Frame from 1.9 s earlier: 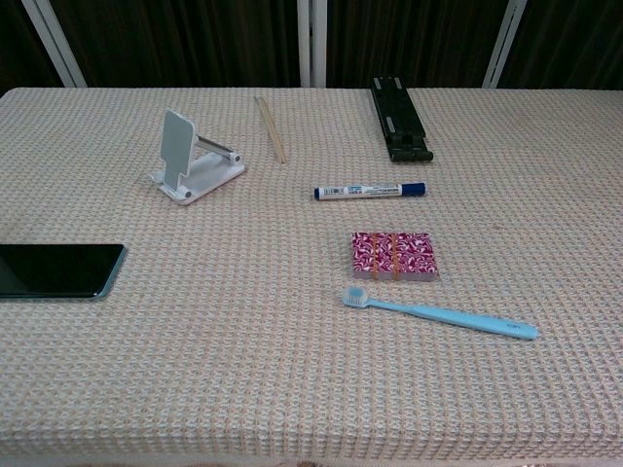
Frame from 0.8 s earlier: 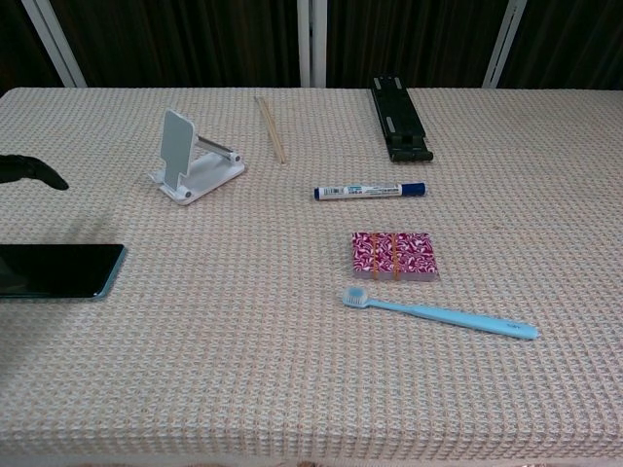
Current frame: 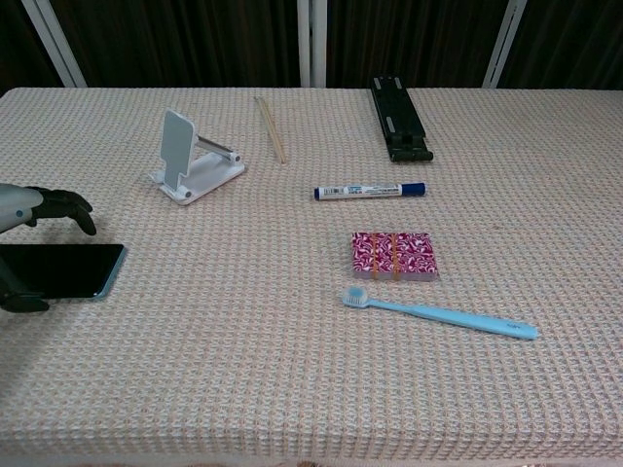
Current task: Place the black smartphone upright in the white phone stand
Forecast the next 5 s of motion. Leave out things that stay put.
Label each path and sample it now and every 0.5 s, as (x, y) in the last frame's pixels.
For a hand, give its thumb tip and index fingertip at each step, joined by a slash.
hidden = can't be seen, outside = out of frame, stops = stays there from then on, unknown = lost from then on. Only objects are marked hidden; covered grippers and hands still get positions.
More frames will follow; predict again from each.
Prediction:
black smartphone: (43, 270) (43, 270) (44, 260) (45, 244) (26, 152) (46, 83) (112, 78) (143, 96) (165, 106) (173, 103) (180, 114)
five-fingered robot hand: (48, 306)/(93, 233) (51, 305)/(91, 245) (55, 293)/(95, 233) (63, 264)/(96, 216) (38, 171)/(55, 133) (65, 85)/(56, 54) (138, 78)/(115, 51) (170, 95)/(146, 66) (192, 101)/(165, 77) (201, 99)/(172, 75) (205, 108)/(178, 85)

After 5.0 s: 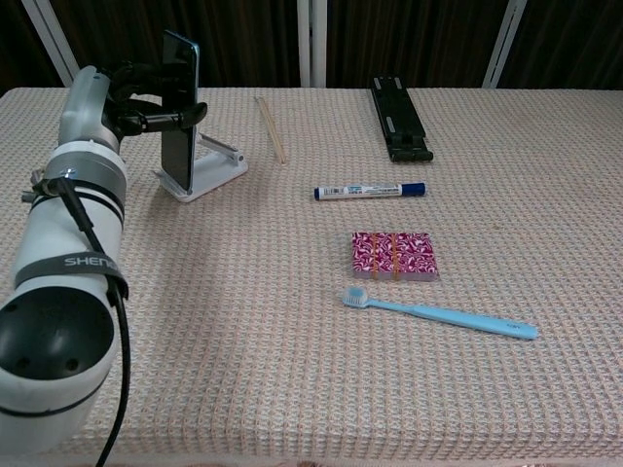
five-fingered robot hand: (205, 108)/(178, 85) (202, 103)/(175, 81) (199, 108)/(172, 85) (200, 109)/(174, 87) (201, 108)/(176, 87) (201, 105)/(177, 84) (201, 110)/(176, 87) (206, 116)/(184, 91) (208, 112)/(186, 86) (208, 116)/(186, 90) (212, 118)/(190, 91)

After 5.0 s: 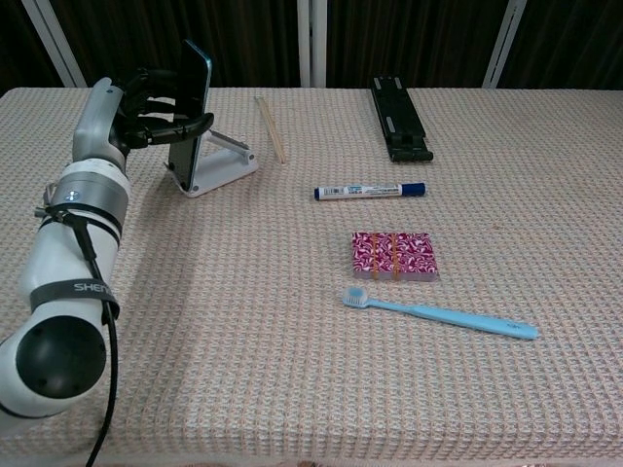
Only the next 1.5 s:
five-fingered robot hand: (212, 118)/(190, 91) (213, 119)/(188, 83) (192, 105)/(157, 53) (108, 86)/(61, 40)

